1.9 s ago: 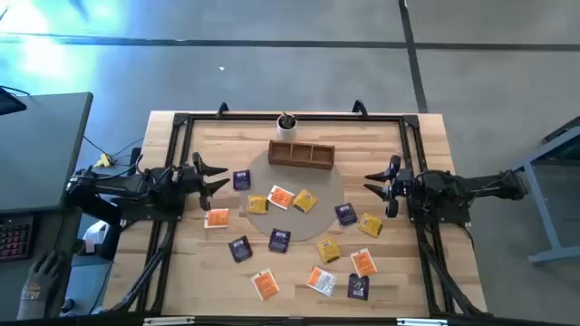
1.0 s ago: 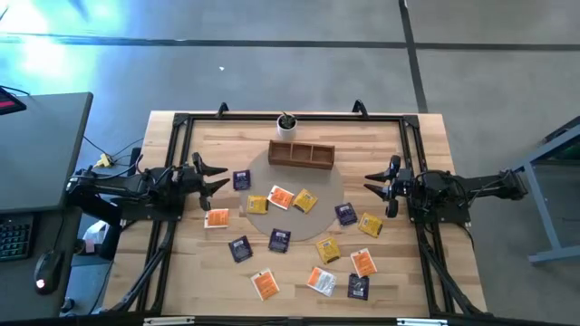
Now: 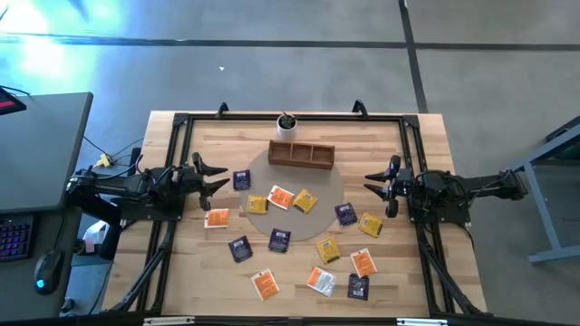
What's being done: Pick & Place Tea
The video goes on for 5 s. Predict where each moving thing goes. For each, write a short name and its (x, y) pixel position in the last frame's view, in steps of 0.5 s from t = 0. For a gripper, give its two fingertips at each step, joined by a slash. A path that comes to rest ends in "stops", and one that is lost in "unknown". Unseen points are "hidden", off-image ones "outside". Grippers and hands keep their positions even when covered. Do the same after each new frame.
robot's left gripper: (228, 171)/(230, 180) (228, 171)/(230, 180) (228, 171)/(230, 180) (228, 171)/(230, 180) (228, 169)/(229, 178) (230, 179)/(230, 188) (227, 174)/(226, 184) (228, 175)/(228, 183) (228, 174)/(228, 182) (245, 169)/(246, 178) (262, 171)/(264, 179)
robot's right gripper: (364, 184)/(365, 177) (364, 184)/(365, 177) (364, 185)/(365, 177) (364, 185)/(365, 177) (364, 185)/(365, 177) (364, 181)/(366, 173) (365, 183)/(366, 175) (368, 178)/(368, 171) (338, 203)/(337, 195) (341, 231)/(340, 223) (343, 227)/(342, 220)

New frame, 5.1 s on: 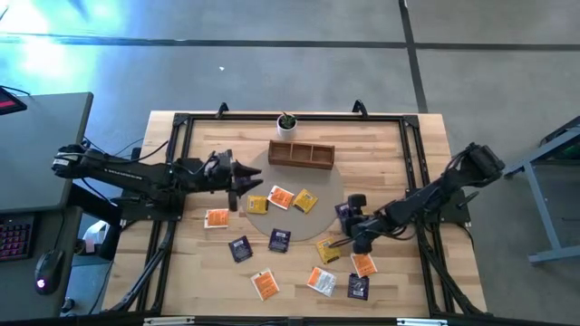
purple tea bag: (345, 214) (345, 210) (339, 210) (332, 210) (332, 209) (331, 208) (330, 208) (330, 208) (329, 207) (328, 203) (324, 193)
robot's left gripper: (263, 173)/(264, 181) (263, 176)/(264, 184) (263, 176)/(264, 185) (263, 178)/(264, 187) (263, 180)/(263, 189) (278, 189)/(279, 198) (310, 200)/(311, 208) (324, 203)/(325, 211) (324, 203)/(325, 210) (324, 207)/(324, 207) (320, 191)/(320, 191)
robot's right gripper: (342, 226)/(342, 219) (343, 218)/(343, 212) (341, 215)/(341, 215) (327, 215)/(327, 215) (324, 208)/(324, 208) (323, 208)/(323, 208) (321, 208)/(321, 208) (320, 207)/(320, 207) (320, 207)/(320, 207) (318, 208)/(318, 206) (322, 193)/(324, 186)

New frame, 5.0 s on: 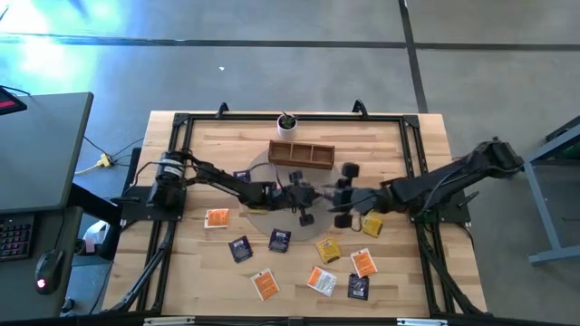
purple tea bag: (324, 193) (322, 152) (320, 154) (319, 153) stops
robot's left gripper: (320, 191)/(320, 191) (323, 151)/(323, 151) (320, 155)/(320, 155) (314, 145)/(316, 150) (317, 142)/(319, 147) (290, 163)/(292, 169) (257, 188)/(259, 194) (248, 210)/(251, 216) (249, 223)/(252, 227) (261, 227)/(264, 231) (267, 232)/(270, 237)
robot's right gripper: (322, 193)/(324, 186) (343, 183)/(345, 176) (342, 184)/(344, 176) (342, 184)/(344, 177) (342, 185)/(344, 177) (341, 194)/(343, 187) (316, 198)/(316, 192) (294, 240)/(291, 232) (287, 247)/(282, 240) (288, 245)/(283, 238) (288, 241)/(284, 235)

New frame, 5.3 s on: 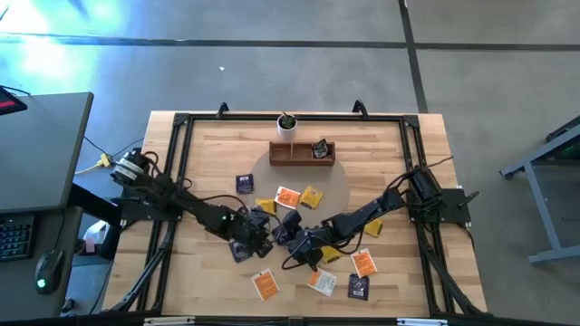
purple tea bag: (283, 235) (283, 235) (286, 230) (290, 227) (294, 224) (302, 214) (321, 175) (321, 151) (315, 148) stops
robot's left gripper: (267, 229)/(270, 234) (268, 217)/(272, 222) (275, 224)/(278, 229) (275, 225)/(278, 230) (275, 226)/(278, 231) (275, 221)/(278, 226) (278, 220)/(281, 225) (286, 218)/(288, 223) stops
robot's right gripper: (288, 241)/(284, 235) (288, 241)/(284, 235) (288, 235)/(285, 229) (289, 233)/(287, 228) (289, 234)/(288, 233) (304, 218)/(304, 217) (318, 175)/(318, 175) (316, 150)/(316, 149) (311, 148)/(312, 147) (314, 148)/(316, 144) (316, 140)/(319, 134)

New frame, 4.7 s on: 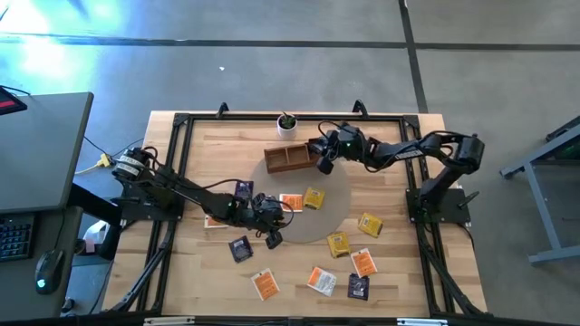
robot's right gripper: (314, 145)/(318, 139) (315, 144)/(318, 138) (315, 144)/(319, 138) (315, 142)/(316, 141) (316, 141)/(316, 140) (324, 146)/(324, 146) (325, 148)/(325, 148) (321, 155)/(321, 155) (333, 242)/(333, 241) (343, 288)/(338, 279) (363, 287)/(357, 277)

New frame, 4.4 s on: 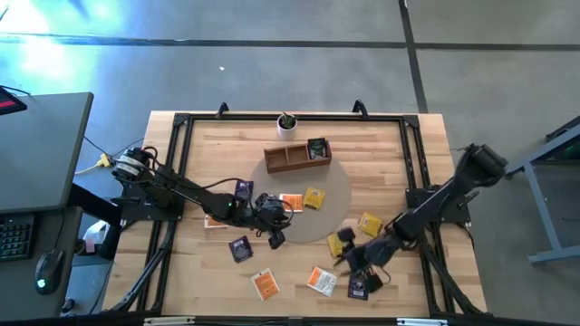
purple tea bag: (358, 287) (353, 286) (349, 284) (344, 280) (337, 272) (331, 264) (326, 259) (324, 259) (321, 259) (320, 260) (319, 245)
white and orange tea bag: (322, 281) (322, 281) (322, 281) (319, 280) (313, 277) (307, 274) (304, 273) (303, 273) (299, 273) stops
robot's left gripper: (289, 219)/(291, 225) (289, 219)/(291, 225) (289, 219)/(291, 225) (289, 219)/(291, 225) (289, 219)/(291, 225) (294, 225)/(295, 230) (311, 242)/(312, 248) (315, 243)/(315, 249) (316, 247)/(317, 252) (316, 247)/(316, 253) (306, 228)/(307, 235)
robot's right gripper: (339, 278)/(335, 269) (364, 288)/(357, 278) (353, 285)/(347, 275) (335, 266)/(333, 260) (327, 261)/(326, 259) (342, 261)/(337, 254) (341, 259)/(336, 253) (333, 256)/(328, 251) (326, 251)/(322, 246) (323, 255)/(322, 254) (323, 249)/(323, 249)

